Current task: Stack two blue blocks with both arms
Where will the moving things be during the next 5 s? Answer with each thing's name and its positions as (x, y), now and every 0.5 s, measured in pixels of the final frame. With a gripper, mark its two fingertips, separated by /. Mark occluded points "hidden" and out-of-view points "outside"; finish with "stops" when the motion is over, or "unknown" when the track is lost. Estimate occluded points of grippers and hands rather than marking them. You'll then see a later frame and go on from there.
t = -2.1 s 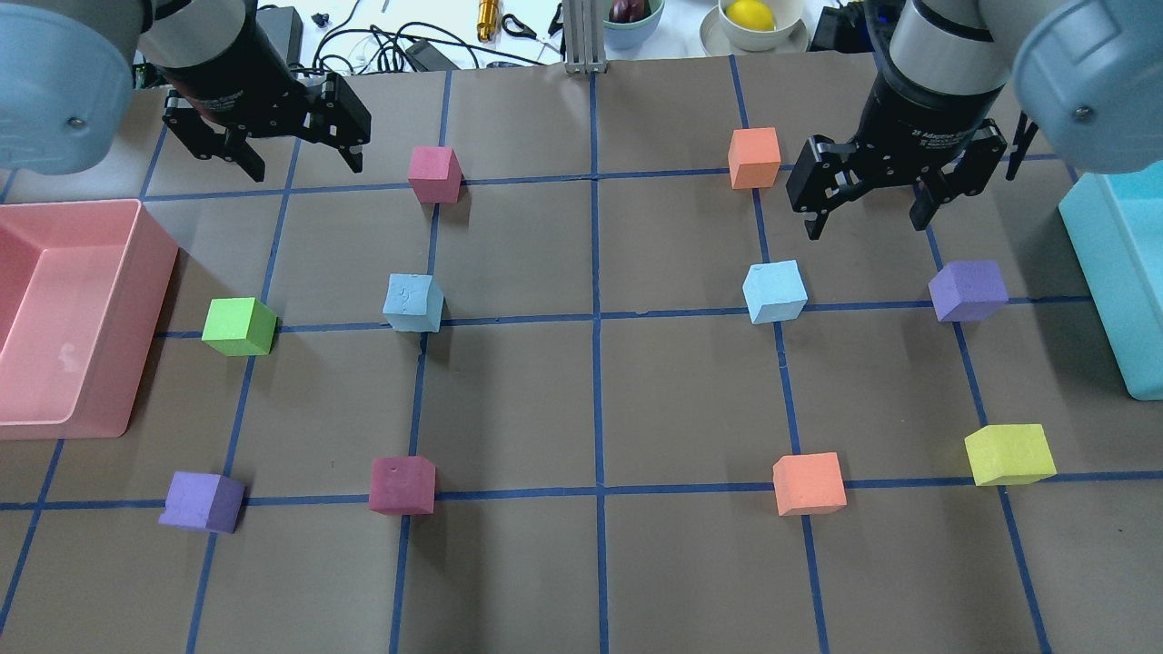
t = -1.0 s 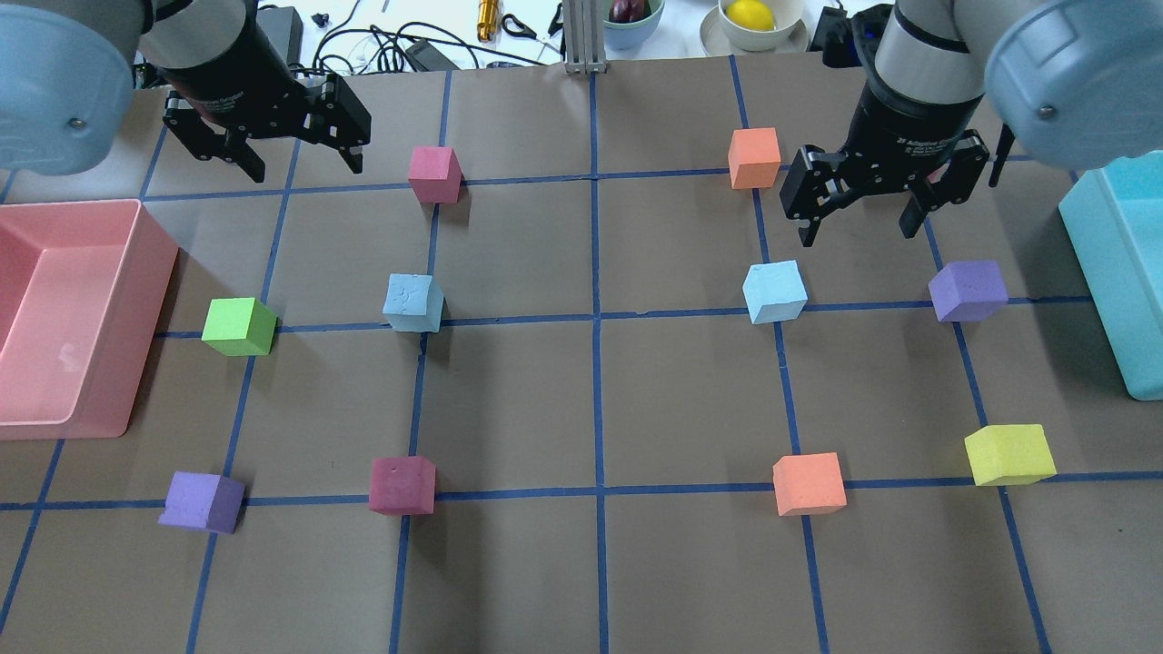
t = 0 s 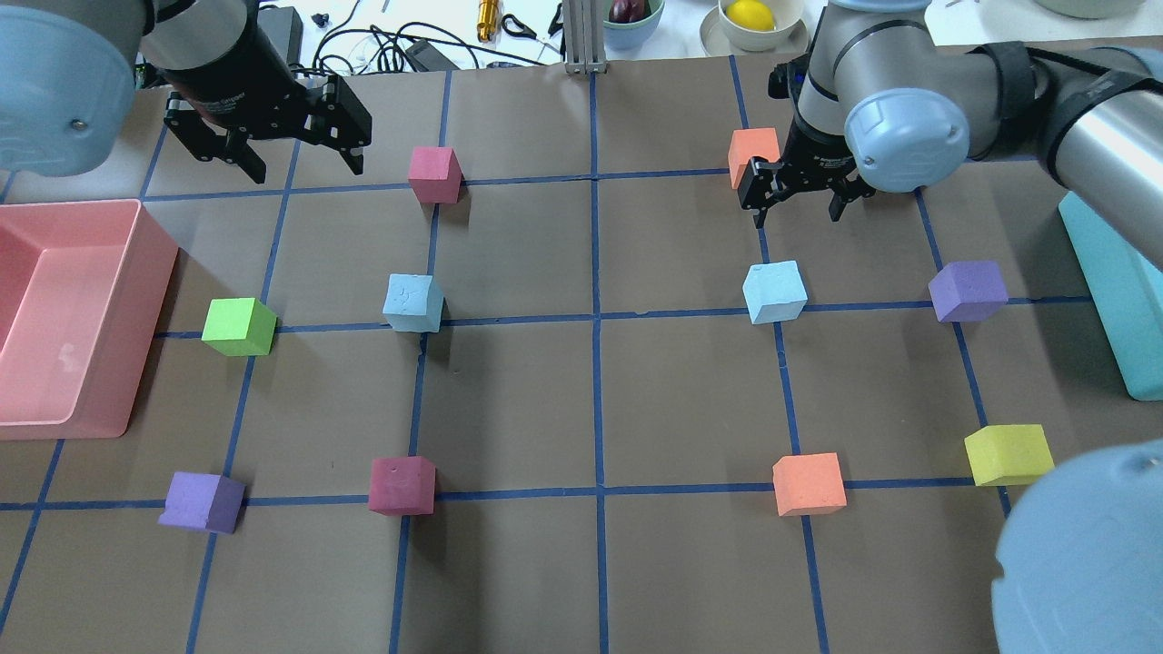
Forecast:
light blue block: (774, 291) (774, 291) (774, 291) (772, 291) (738, 261) (647, 258) (610, 279) (600, 291) stops
robot's left gripper: (268, 176)/(357, 167) (268, 177)/(357, 168) (268, 177)/(357, 168) (270, 179)/(359, 170) (300, 218)/(380, 213) (343, 259)/(411, 259) (359, 282)/(423, 282) (369, 299)/(430, 298) (375, 295)/(430, 295) (375, 284)/(435, 284) (378, 296)/(437, 296)
robot's right gripper: (762, 221)/(832, 214) (750, 259)/(815, 254) (748, 283)/(810, 278) (754, 284)/(791, 282) (719, 249)/(758, 250) (632, 247)/(668, 253) (593, 271)/(627, 277) (582, 285)/(616, 291) (576, 287)/(624, 294) (578, 258)/(643, 269) (669, 188)/(743, 199)

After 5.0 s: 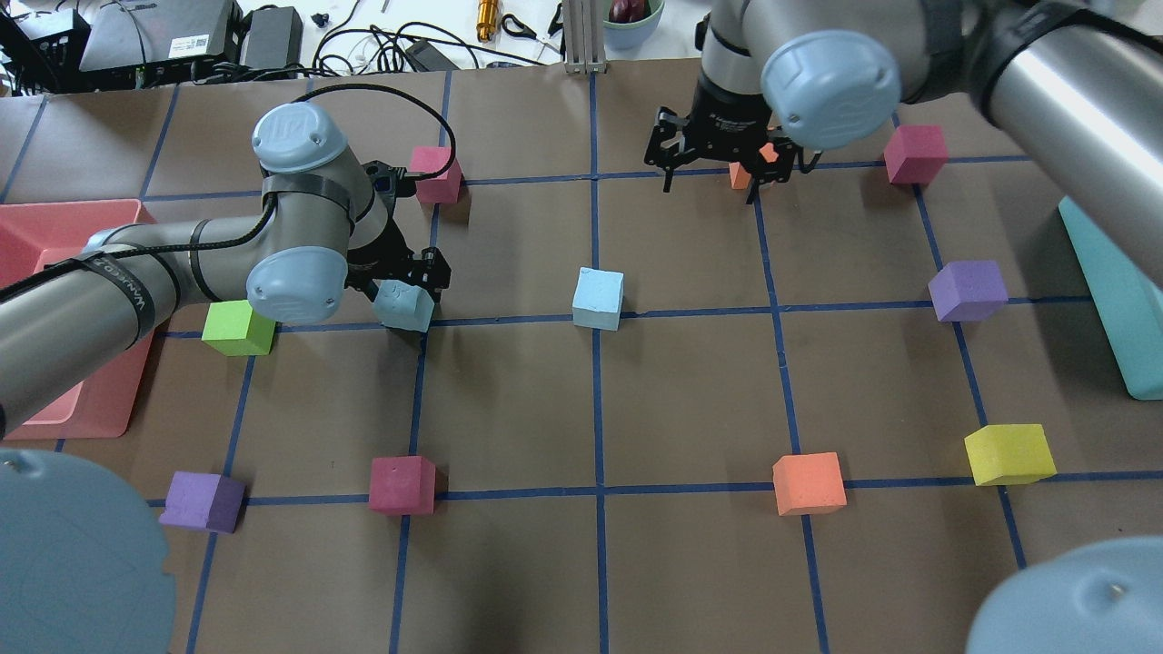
light blue block: (403, 302) (426, 292) (495, 254) (565, 248) (593, 262) (600, 273) (598, 281) (596, 285) (596, 278) stops
robot's left gripper: (379, 297)/(437, 296) (406, 293)/(441, 291) (480, 246)/(520, 240) (550, 239)/(585, 235) (581, 257)/(615, 255) (584, 267)/(618, 265) (582, 275)/(616, 274) (579, 278)/(615, 277) (549, 253)/(619, 248) (391, 194)/(470, 193) (254, 187)/(344, 188)
robot's right gripper: (674, 187)/(748, 197) (740, 167)/(825, 176) (777, 166)/(865, 174) (799, 177)/(892, 183) (798, 196)/(893, 203) (801, 196)/(896, 203) stops

